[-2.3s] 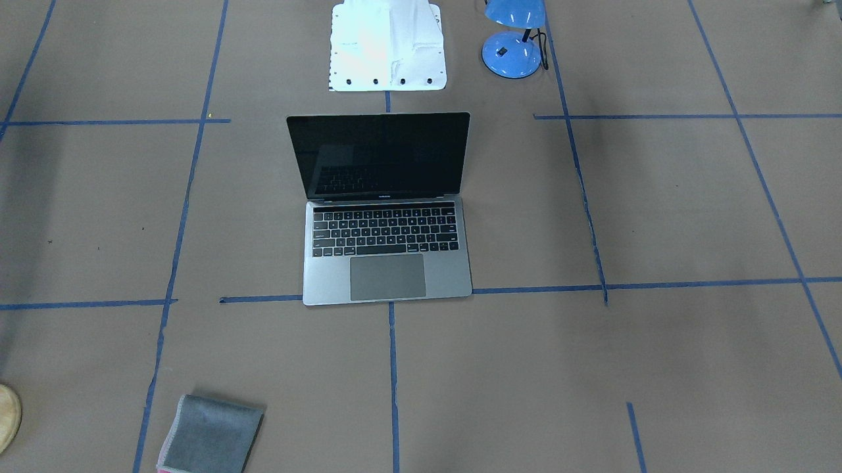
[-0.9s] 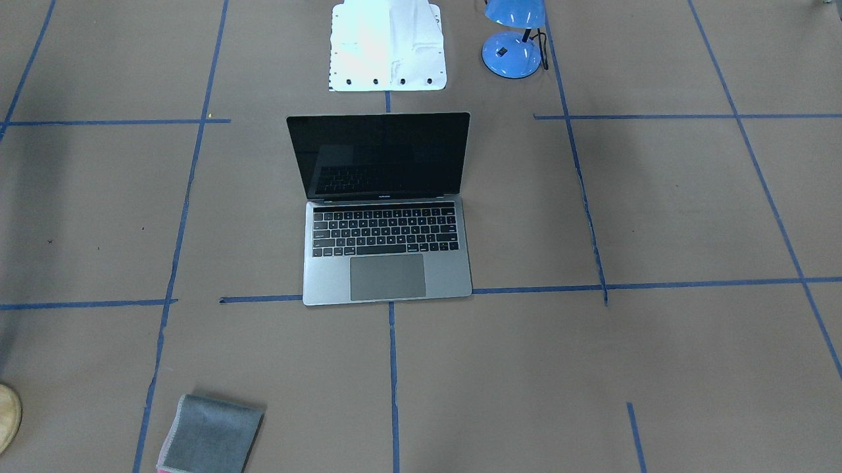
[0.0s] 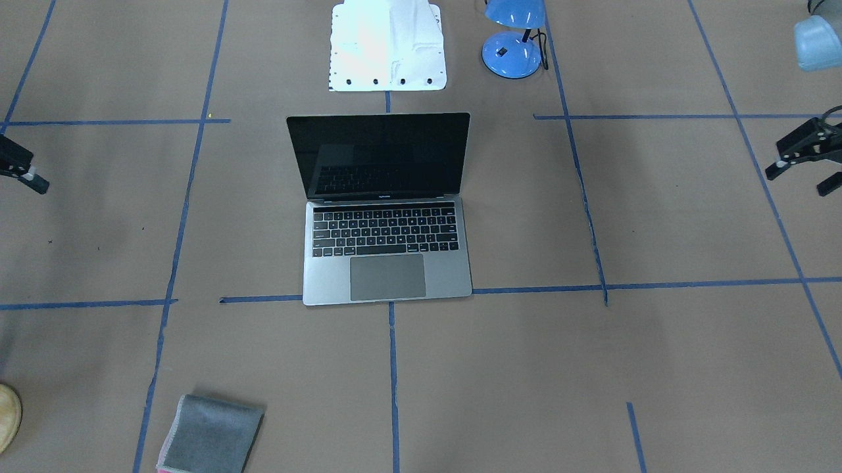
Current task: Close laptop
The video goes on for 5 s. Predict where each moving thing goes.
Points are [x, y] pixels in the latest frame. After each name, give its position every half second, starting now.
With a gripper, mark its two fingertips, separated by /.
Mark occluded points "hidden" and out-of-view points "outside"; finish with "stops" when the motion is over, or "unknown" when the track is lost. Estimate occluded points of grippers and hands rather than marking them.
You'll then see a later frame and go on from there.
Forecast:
robot's left gripper: [813, 192]/[765, 177] [662, 169]/[627, 149] [578, 141]/[547, 118] [518, 114]/[489, 91] [491, 105]/[462, 81] [466, 103]/[451, 90] [454, 108]/[453, 108] [450, 108]/[450, 108] [451, 111]/[451, 111] [451, 118]/[450, 118] [452, 131]/[451, 131]
robot's right gripper: [36, 192]/outside [151, 168]/[114, 189] [203, 121]/[177, 147] [225, 85]/[205, 109] [264, 73]/[246, 96] [285, 76]/[278, 87] [290, 95]/[290, 95] [305, 108]/[305, 108] [312, 114]/[312, 114] [307, 122]/[307, 122] [305, 135]/[305, 135]

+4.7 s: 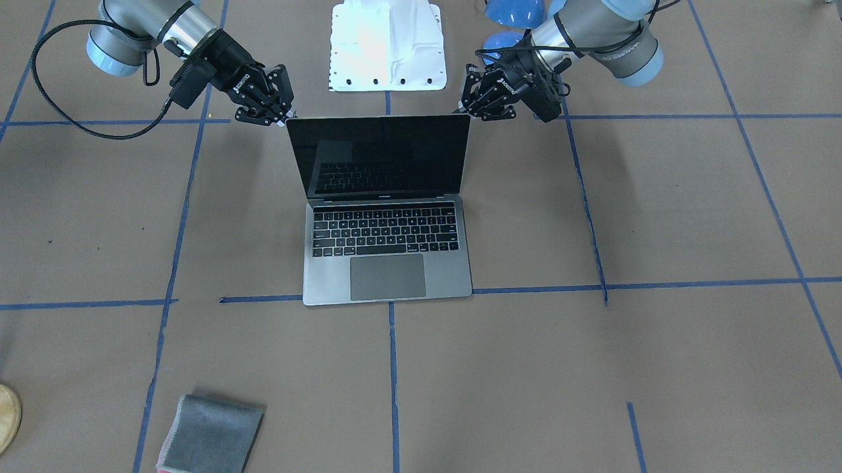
silver laptop: [384, 210] [384, 215] [384, 227] [386, 245] stops
robot's left gripper: [452, 122]/[452, 122] [453, 140]/[452, 140] [459, 164]/[458, 164] [457, 179]/[456, 179] [457, 206]/[457, 205] [461, 239]/[461, 239] [461, 247]/[461, 246] [470, 248]/[456, 244] [536, 247]/[494, 245] [642, 228]/[590, 223] [798, 211]/[740, 199]
robot's right gripper: [303, 128]/[303, 128] [306, 138]/[306, 138] [305, 158]/[305, 158] [306, 186]/[306, 186] [308, 218]/[308, 218] [308, 248]/[308, 248] [309, 258]/[309, 258] [297, 261]/[281, 264] [245, 268]/[201, 273] [142, 276]/[86, 286] outside

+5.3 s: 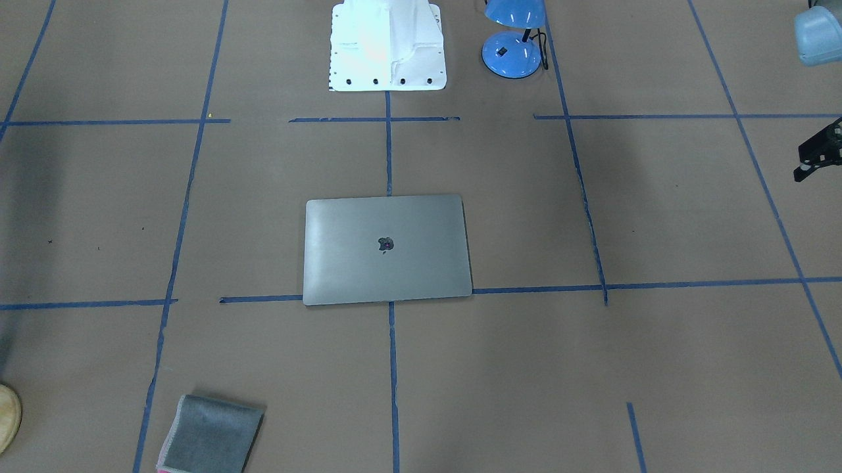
robot's left gripper: outside/[797, 178] outside/[816, 148] outside/[808, 133] stops

